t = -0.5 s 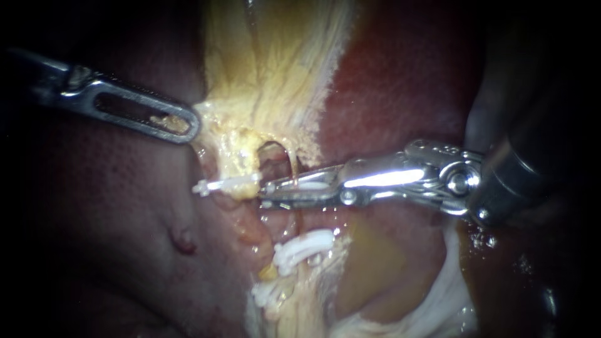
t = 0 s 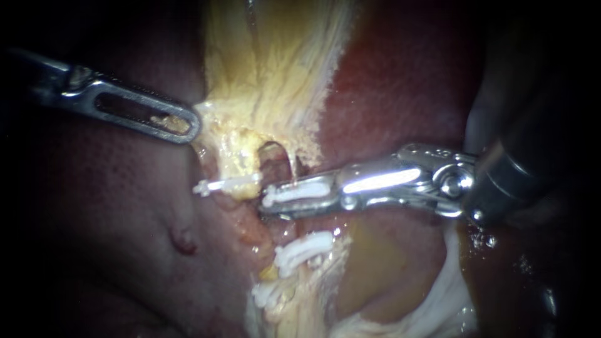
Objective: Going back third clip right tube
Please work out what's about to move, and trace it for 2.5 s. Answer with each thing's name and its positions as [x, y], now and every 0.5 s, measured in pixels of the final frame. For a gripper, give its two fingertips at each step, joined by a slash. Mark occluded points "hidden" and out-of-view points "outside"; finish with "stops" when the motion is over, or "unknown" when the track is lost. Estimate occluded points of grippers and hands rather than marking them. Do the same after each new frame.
white surgical clip: [296, 193] [293, 186] [292, 185] [293, 185] [302, 184] [316, 185]
yellow gallbladder: [269, 80] [269, 80] [269, 80] [271, 80] [278, 80] [289, 82]
left gripper: [200, 129]/[195, 122] [200, 129]/[195, 122] [200, 129]/[195, 122] [200, 129]/[197, 122] [218, 134]/[215, 128] [253, 150]/[253, 142]
right gripper: [265, 192]/[259, 210] [270, 171]/[263, 216] [296, 162]/[295, 212] [347, 153]/[347, 211] [364, 160]/[366, 219] [372, 162]/[375, 221]

